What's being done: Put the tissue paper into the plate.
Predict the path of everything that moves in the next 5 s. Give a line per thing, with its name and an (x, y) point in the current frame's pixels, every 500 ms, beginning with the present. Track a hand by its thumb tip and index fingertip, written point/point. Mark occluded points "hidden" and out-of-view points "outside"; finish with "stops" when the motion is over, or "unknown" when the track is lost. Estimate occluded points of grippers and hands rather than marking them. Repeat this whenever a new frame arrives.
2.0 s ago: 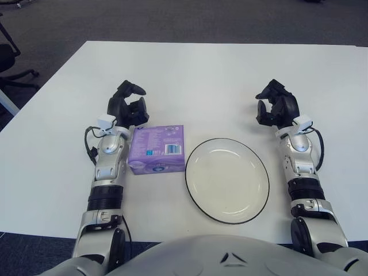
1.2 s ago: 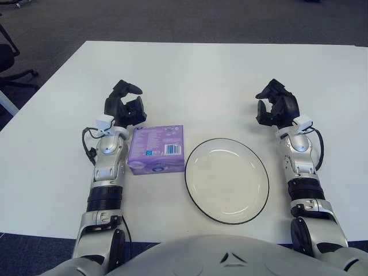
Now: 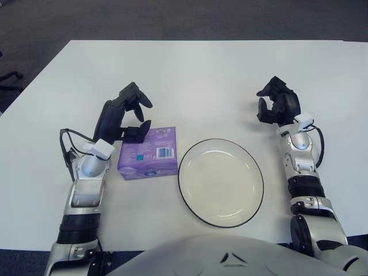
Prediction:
purple tissue pack: (148, 153) (153, 152) (153, 152) (153, 152) (153, 152) (153, 152) (153, 152) (153, 152) (153, 152) (153, 150) (152, 146)
left robot hand: (149, 121)/(152, 106) (154, 129)/(163, 93) (146, 134)/(155, 87) (150, 150)/(159, 101) (147, 157)/(159, 108) (146, 160)/(158, 105) (152, 162)/(163, 105) (163, 162)/(173, 107) (171, 164)/(181, 112) (173, 164)/(182, 116) (172, 161)/(181, 116)

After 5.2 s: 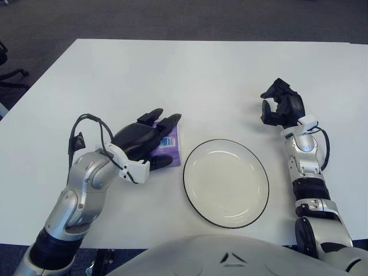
purple tissue pack: (152, 144) (147, 132) (143, 120) (139, 110) (139, 103) (147, 99) (172, 91) (199, 97) (224, 121) (227, 134) (231, 150)
left robot hand: (172, 159)/(181, 115) (167, 148)/(175, 108) (162, 136)/(170, 102) (157, 125)/(164, 95) (155, 118)/(161, 89) (161, 115)/(168, 85) (180, 111)/(193, 74) (197, 121)/(221, 79) (212, 147)/(251, 107) (212, 159)/(255, 119) (216, 172)/(259, 135)

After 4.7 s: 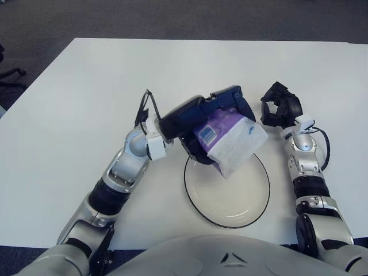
purple tissue pack: (228, 139) (233, 157) (231, 157) (227, 158) (225, 157) (224, 155) (221, 148) (218, 143) (214, 143) (207, 143) (202, 144)
white plate with black rim: (227, 183) (227, 183) (227, 183) (225, 181) (221, 177) (219, 173) (217, 165) (214, 156) (211, 153) (203, 155) (198, 157)
left robot hand: (212, 163)/(255, 122) (218, 178)/(261, 143) (216, 178)/(257, 145) (214, 178)/(254, 148) (213, 177)/(251, 150) (212, 174)/(250, 147) (211, 167)/(247, 140) (208, 161)/(242, 135) (204, 160)/(238, 137) (197, 164)/(232, 138) (193, 167)/(233, 136)

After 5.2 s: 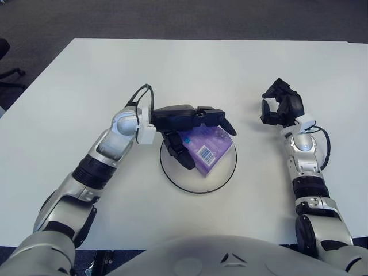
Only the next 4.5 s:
left robot hand: (193, 168)/(235, 135) (190, 167)/(241, 129) (183, 159)/(237, 116) (166, 129)/(208, 84) (152, 101)/(181, 60) (134, 75)/(156, 50) (131, 79)/(147, 72) (132, 89)/(145, 95) (132, 90)/(143, 100) (132, 91)/(142, 102)

